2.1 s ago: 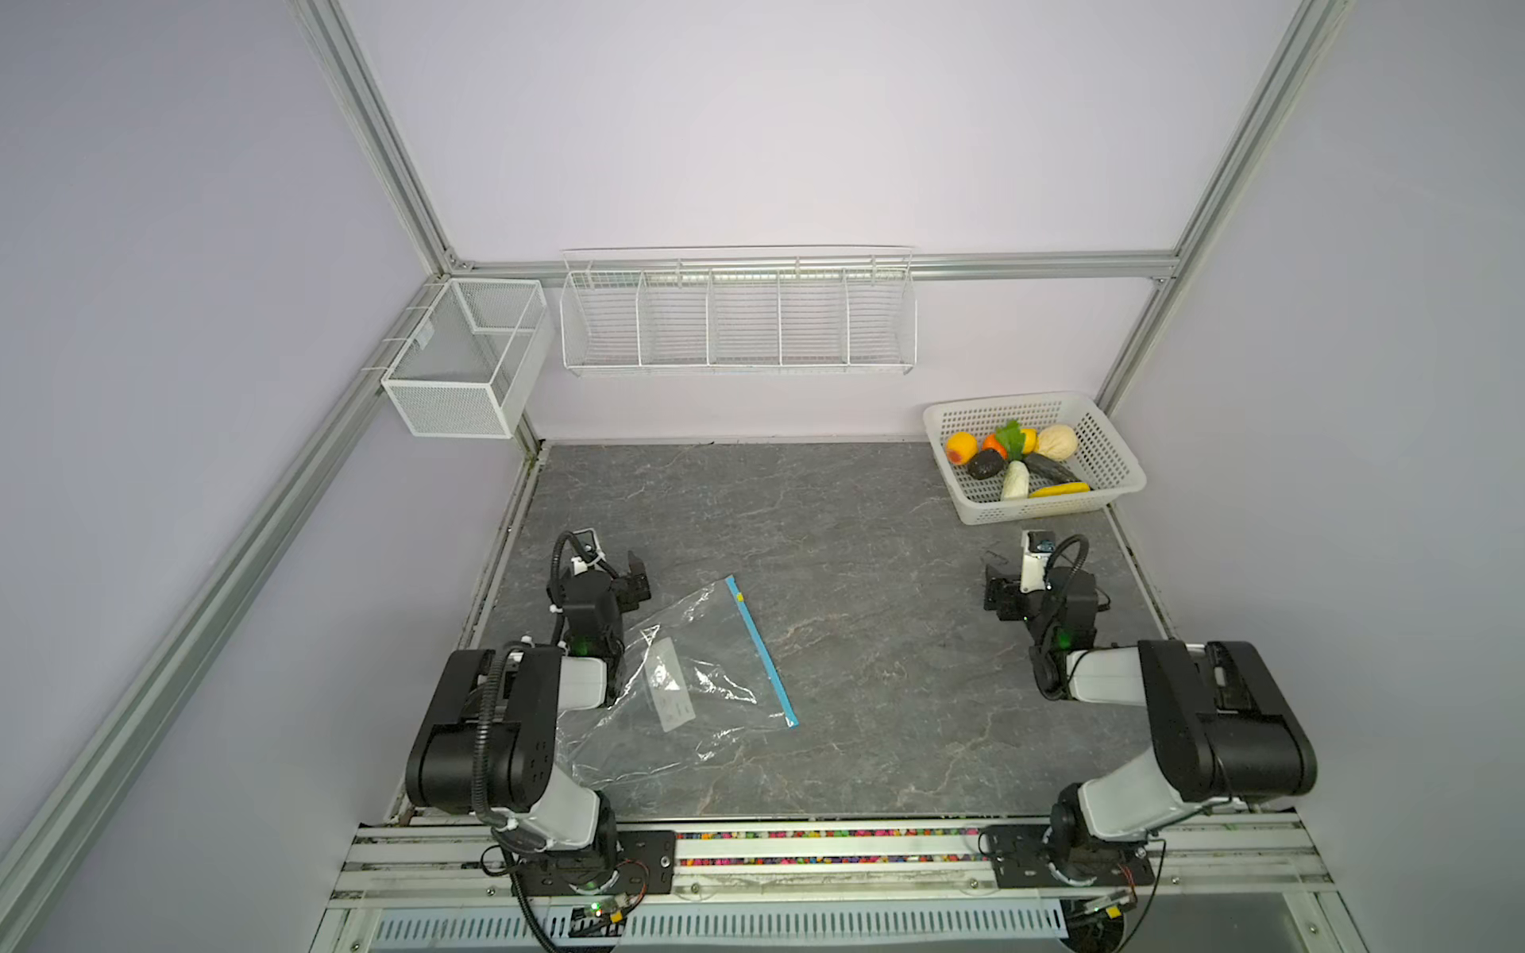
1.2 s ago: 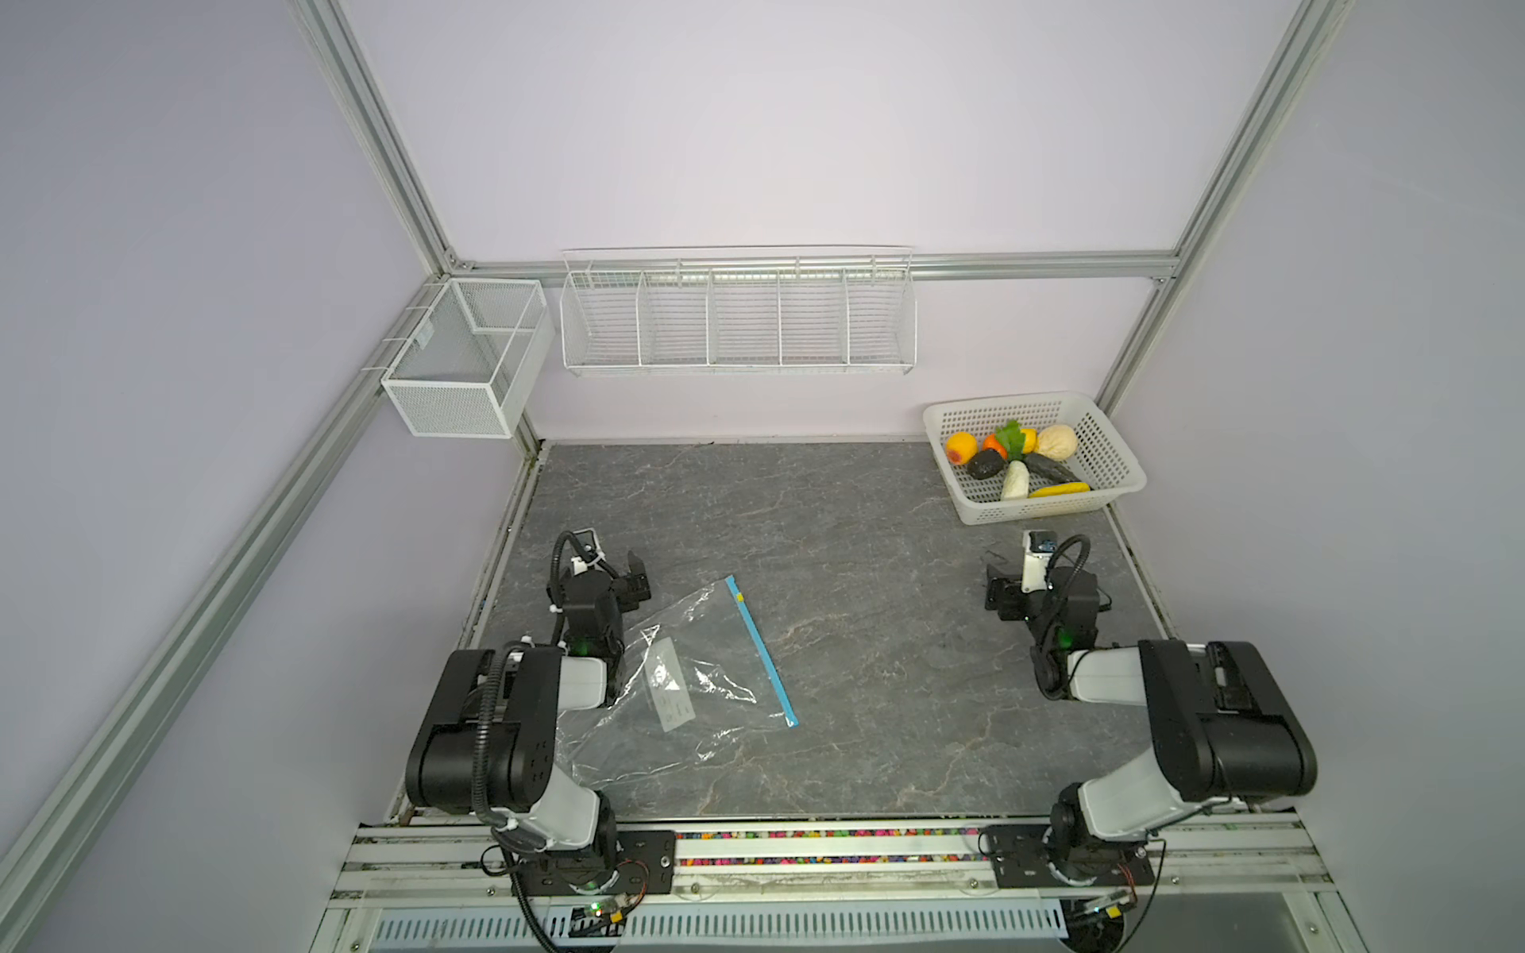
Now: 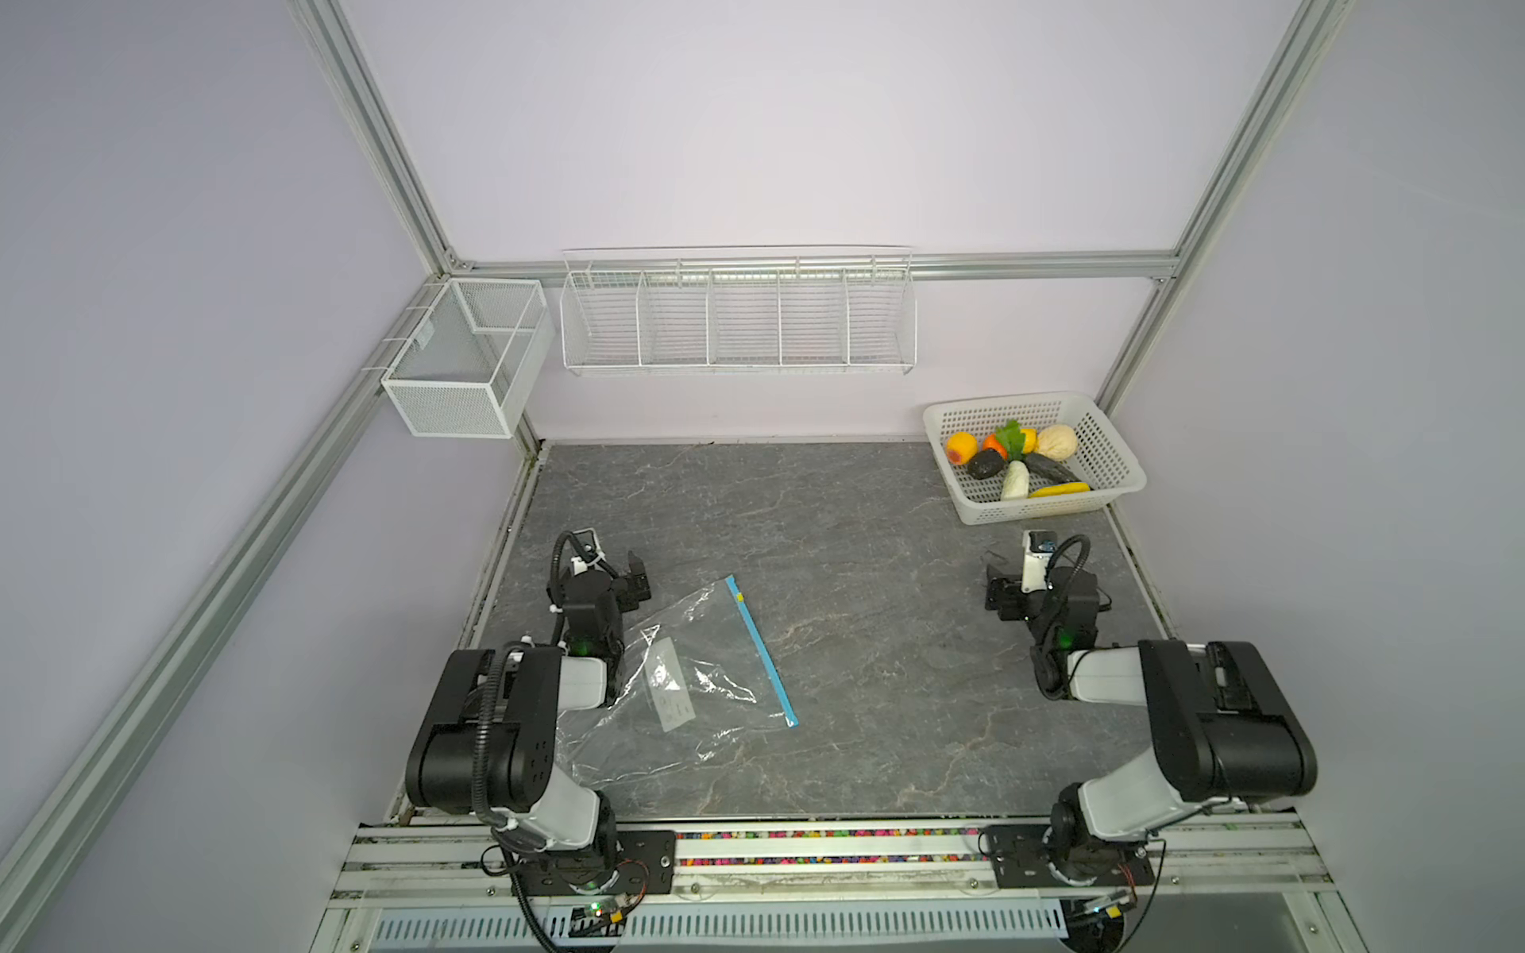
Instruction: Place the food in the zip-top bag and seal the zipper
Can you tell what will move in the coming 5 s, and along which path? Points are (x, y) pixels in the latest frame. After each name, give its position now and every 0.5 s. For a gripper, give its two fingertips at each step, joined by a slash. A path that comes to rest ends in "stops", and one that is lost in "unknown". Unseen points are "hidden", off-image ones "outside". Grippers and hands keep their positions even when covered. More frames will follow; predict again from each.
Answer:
left gripper: (600, 555)/(636, 553) (605, 543)/(640, 541) (622, 499)/(653, 497) (689, 486)/(713, 497) (762, 493)/(774, 529) (772, 488)/(784, 523) (777, 486)/(789, 522) (781, 484)/(793, 519) (794, 478)/(805, 513) (816, 472)/(828, 507) (829, 477)/(841, 513)
right gripper: (989, 567)/(1025, 567) (992, 556)/(1023, 551) (1002, 532)/(1016, 508) (1004, 500)/(1025, 471) (996, 493)/(1020, 469) (983, 495)/(1007, 471) (975, 500)/(998, 476) (966, 509)/(989, 485) (977, 507)/(996, 485) (992, 493)/(1005, 477) (958, 503)/(970, 489)

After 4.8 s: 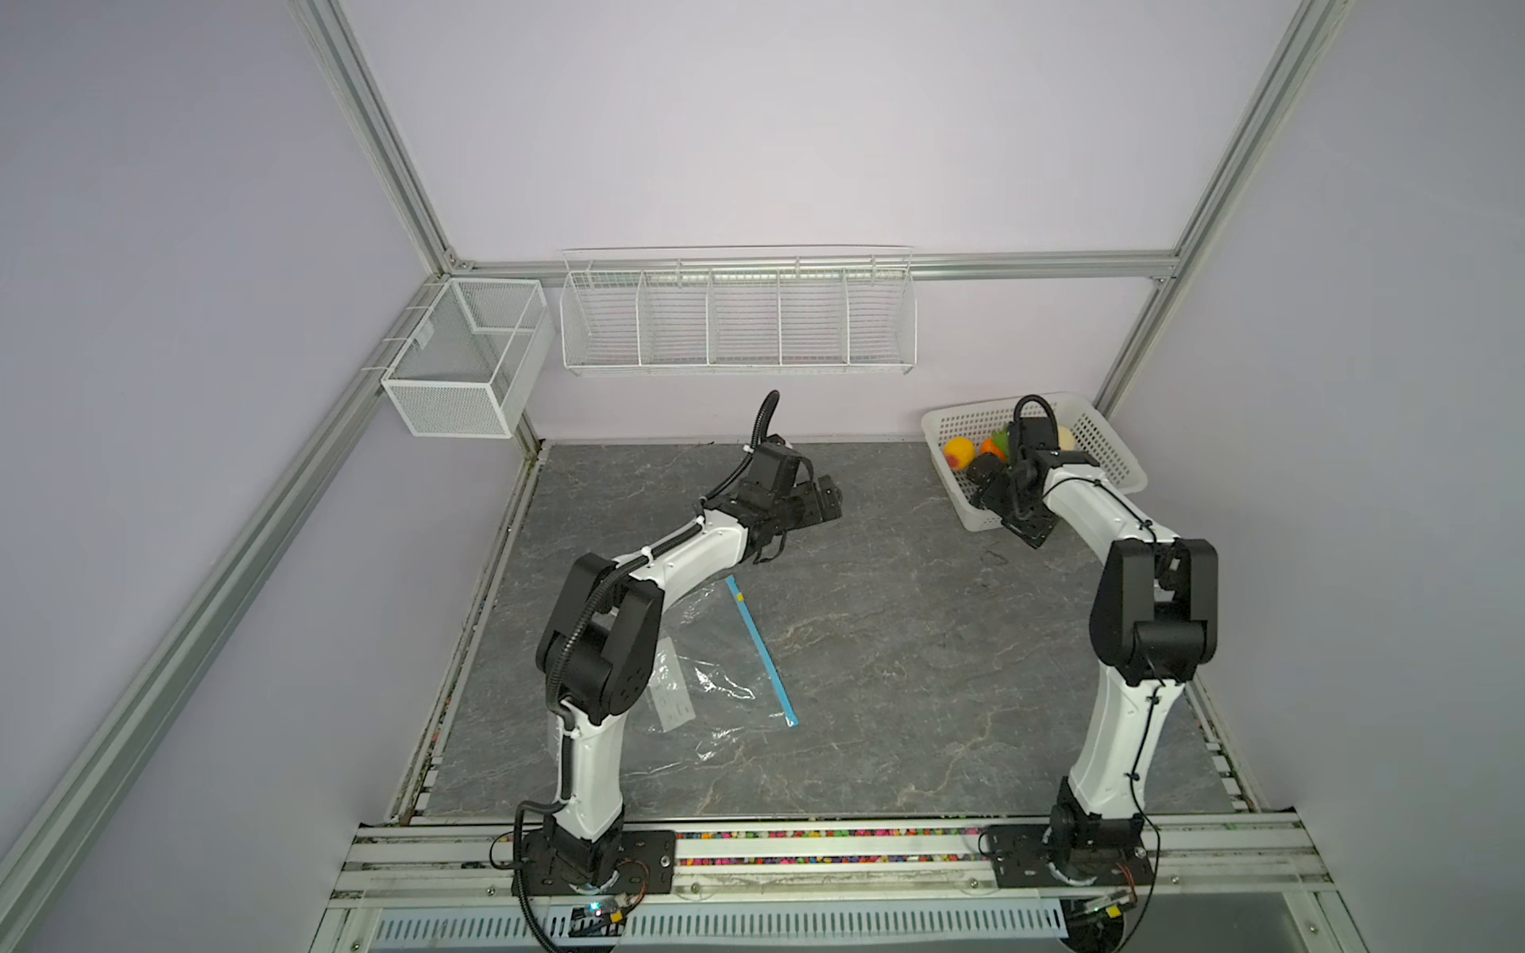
white plastic basket of vegetables: (1029, 462) (998, 469) (932, 476) (920, 480) (916, 481) (916, 481) (917, 481) (914, 495) (918, 512) (927, 524) (929, 529)
dark avocado: (984, 469) (956, 476) (889, 486) (877, 489) (872, 490) (872, 489) (872, 488) (870, 499) (874, 513) (882, 524) (882, 534)
left gripper: (829, 476)/(841, 512) (829, 479)/(841, 515) (822, 481)/(834, 517) (824, 481)/(834, 514) (827, 479)/(834, 507) (832, 474)/(834, 499) (836, 469)/(834, 491) (838, 480)/(834, 498) (845, 495)/(840, 512) (855, 510)/(851, 527) (858, 531)/(851, 546)
right gripper: (975, 500)/(987, 486) (934, 507)/(946, 493) (874, 524)/(886, 507) (917, 509)/(931, 487) (944, 497)/(958, 474) (960, 488)/(975, 466) (977, 479)/(991, 457) (974, 508)/(986, 488) (978, 525)/(988, 506) (984, 529)/(994, 510) (987, 541)/(996, 522)

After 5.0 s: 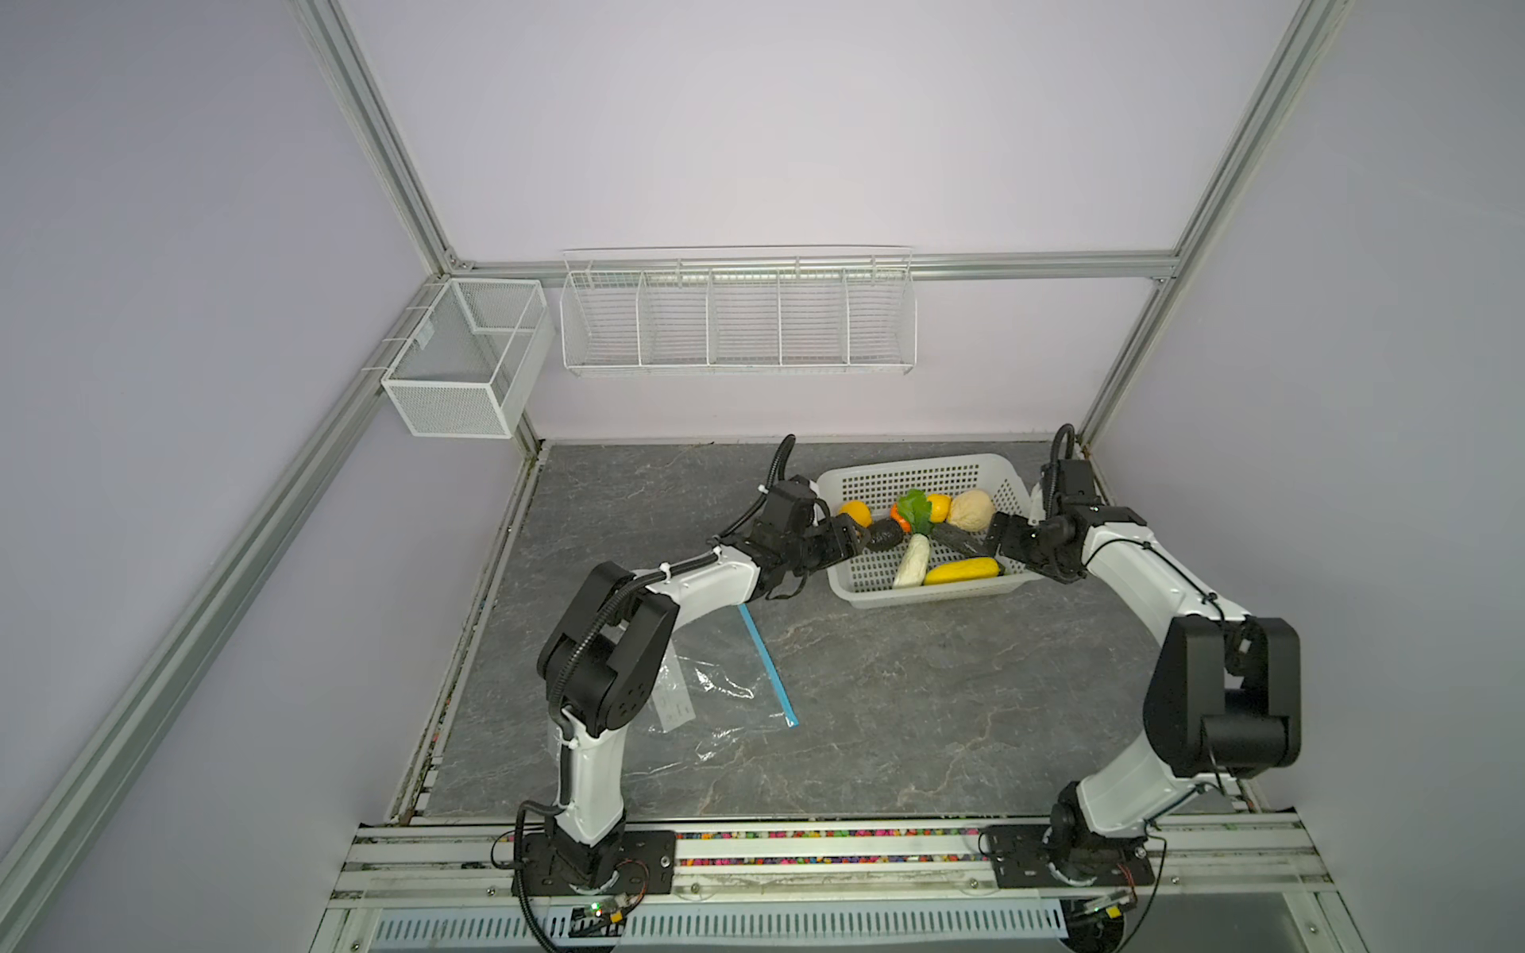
left gripper: (858, 531)/(851, 546) (846, 512)/(846, 534) (790, 534)/(795, 556) (728, 585)/(735, 604) (691, 633)/(697, 650) (696, 646)/(696, 663) (695, 650)/(693, 667) (694, 650)/(692, 666) (699, 647)/(697, 661) (705, 637)/(704, 653) (719, 620)/(720, 640)
right gripper: (987, 541)/(996, 522) (998, 536)/(1013, 505) (930, 548)/(950, 554) (836, 602)/(857, 622) (766, 656)/(786, 673) (760, 668)/(781, 681) (758, 673)/(778, 685) (755, 678)/(773, 687) (757, 686)/(771, 692) (763, 690)/(773, 695) (755, 674)/(764, 680)

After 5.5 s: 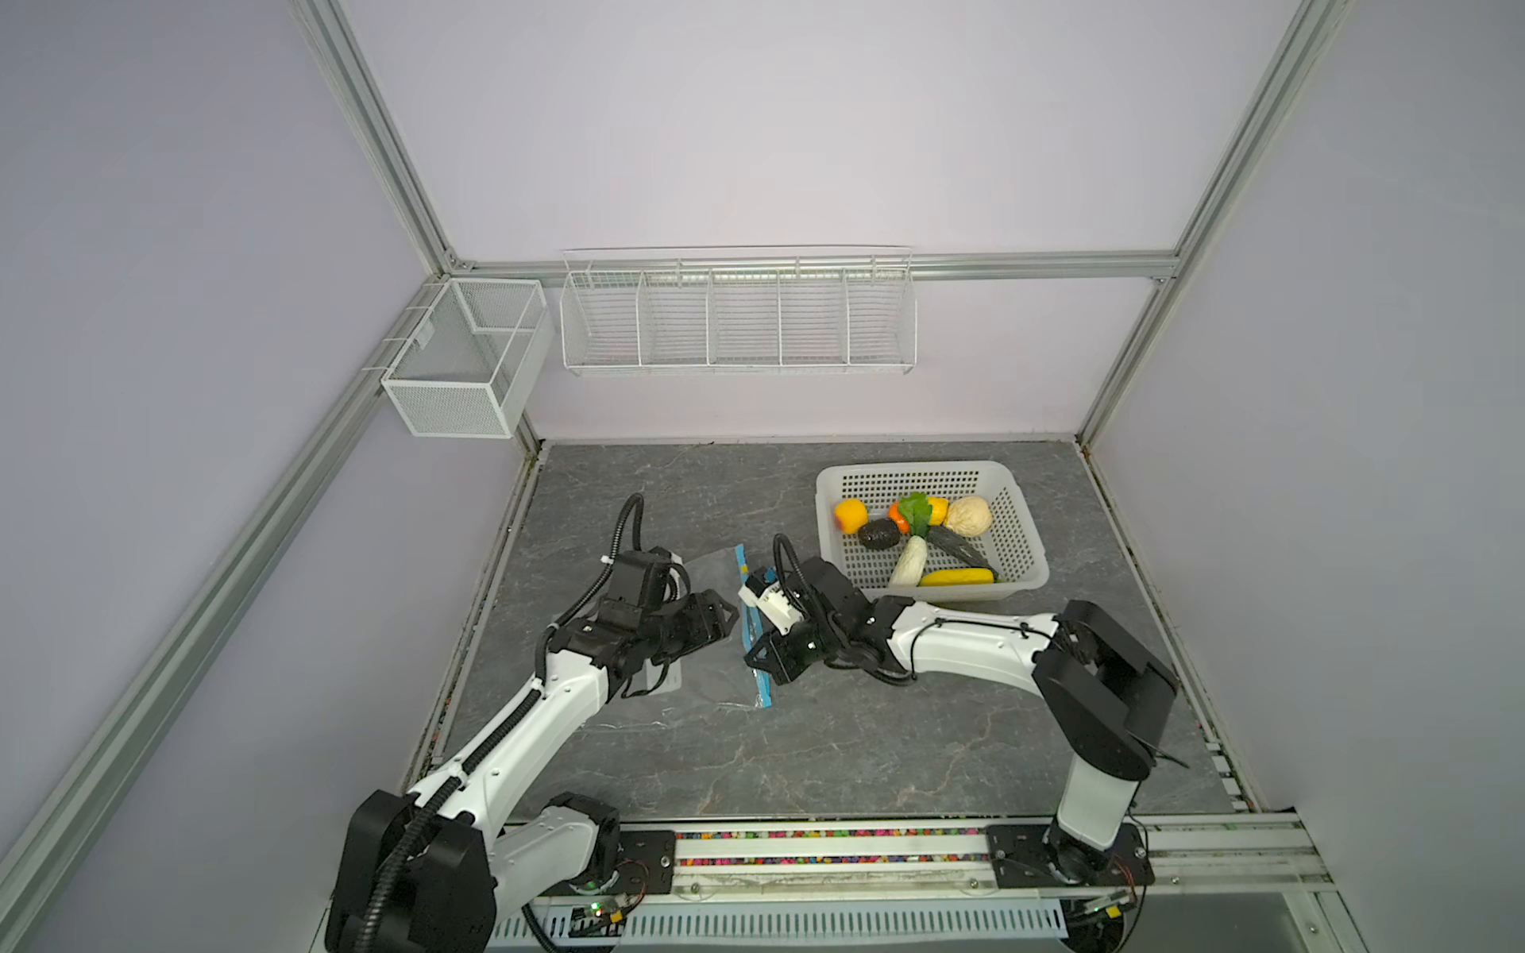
right gripper: (746, 658)/(755, 665) (746, 658)/(755, 665) (741, 648)/(751, 658) (739, 653)/(748, 660) (734, 655)/(746, 665) (743, 643)/(760, 660) (764, 607)/(779, 626) (750, 605)/(767, 621) stops

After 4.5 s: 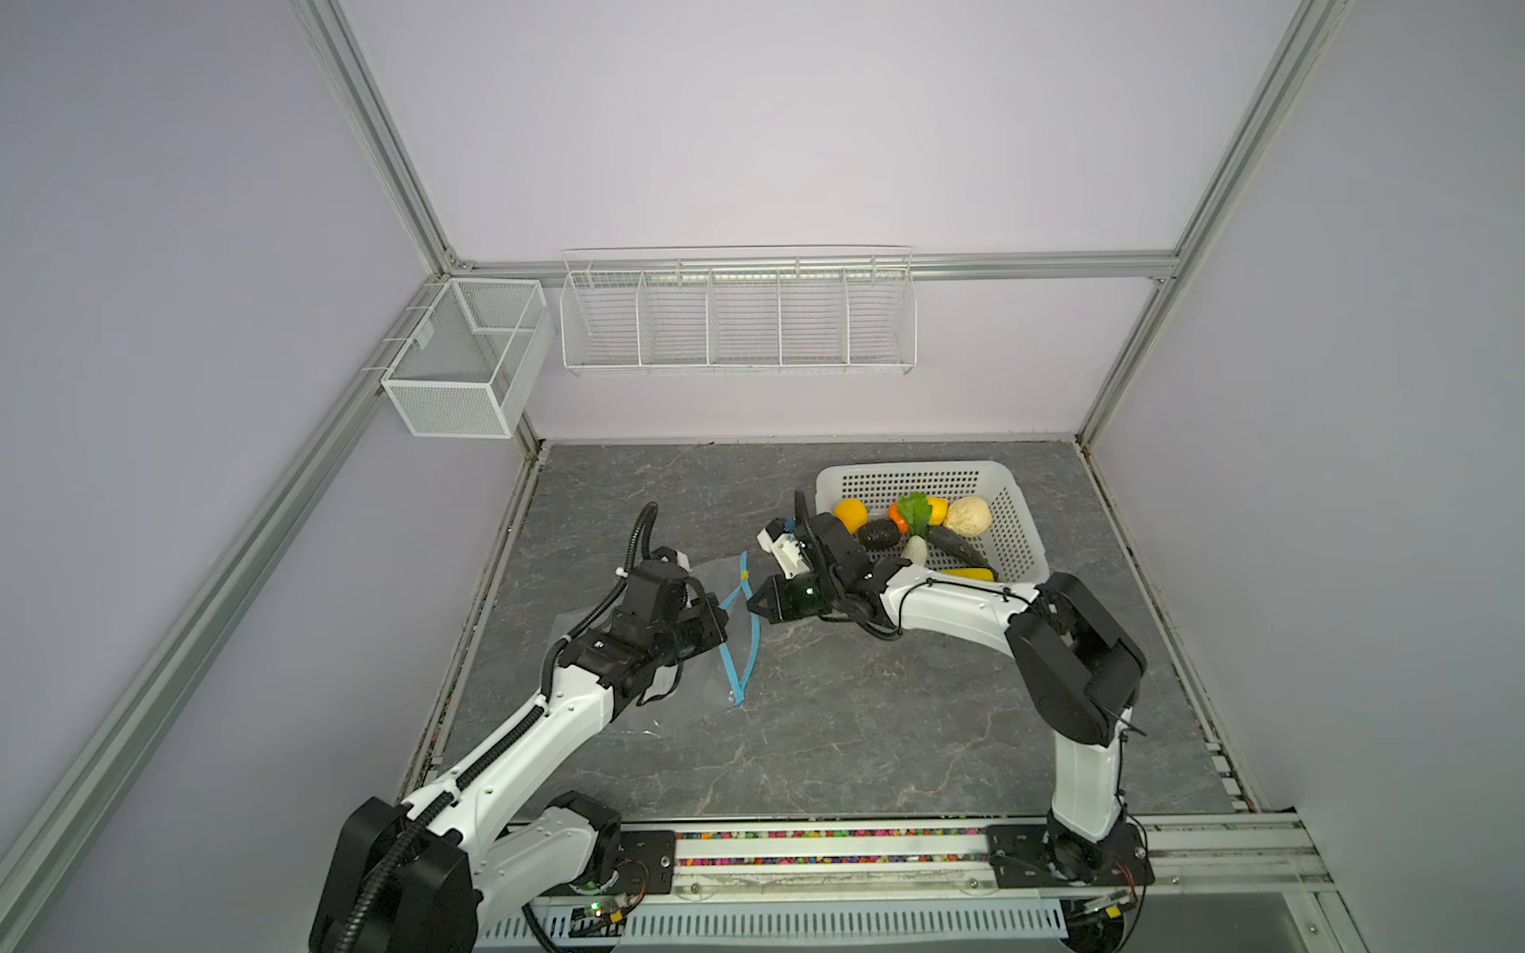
clear zip-top bag with blue zipper: (658, 648) (658, 648) (658, 648) (658, 647) (657, 644) (660, 635) (675, 615) (684, 602) stops
left gripper: (724, 622)/(724, 629) (716, 625)/(717, 632) (707, 628)/(709, 635) (707, 626)/(709, 633) (710, 621)/(712, 629) (717, 606)/(720, 613) (732, 581)/(733, 588) (740, 569)/(740, 576) stops
right gripper: (748, 605)/(760, 615) (750, 605)/(760, 614) (753, 605)/(760, 613) (750, 601)/(759, 610) (749, 595)/(762, 608) (773, 577)/(790, 594) (833, 537)/(848, 560) (855, 519)/(871, 547) (851, 519)/(868, 548) stops

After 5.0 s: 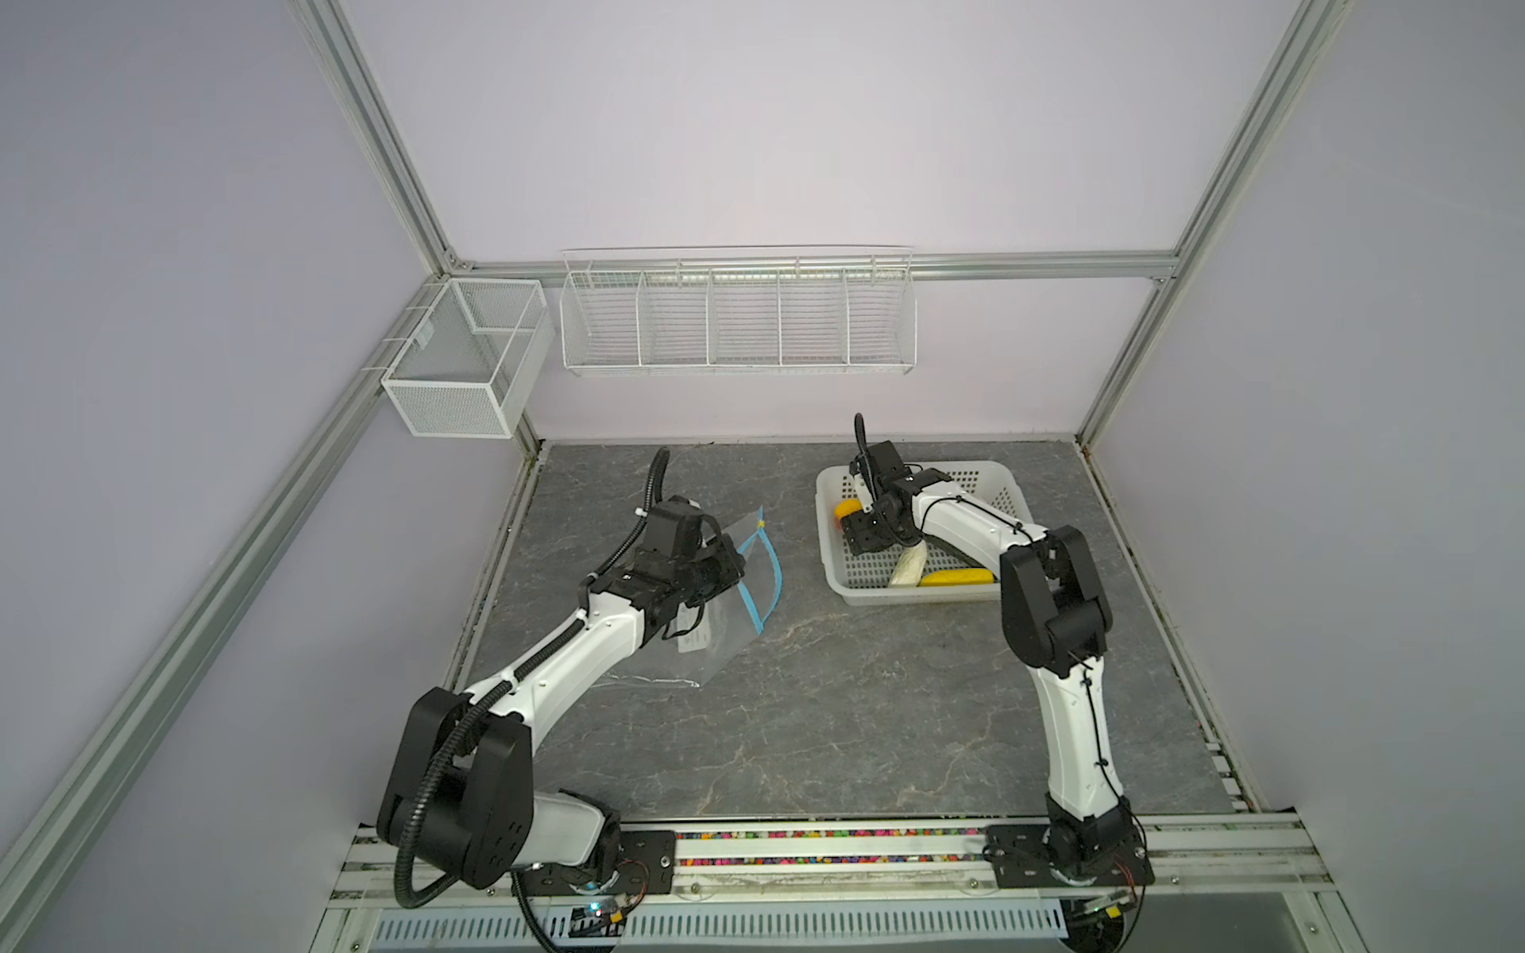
dark avocado: (872, 534) (870, 529) (865, 521) (834, 526) (790, 547) (773, 556) (768, 565) (765, 567) (752, 599) (724, 595) (708, 588)
right gripper: (841, 524)/(860, 553) (846, 519)/(863, 548) (847, 512)/(861, 539) (821, 517)/(833, 543) (780, 537)/(792, 563) (763, 547)/(777, 571) (756, 556)/(771, 579) (752, 559)/(768, 583) (743, 568)/(769, 591) (743, 573)/(771, 593) (779, 553)/(803, 575)

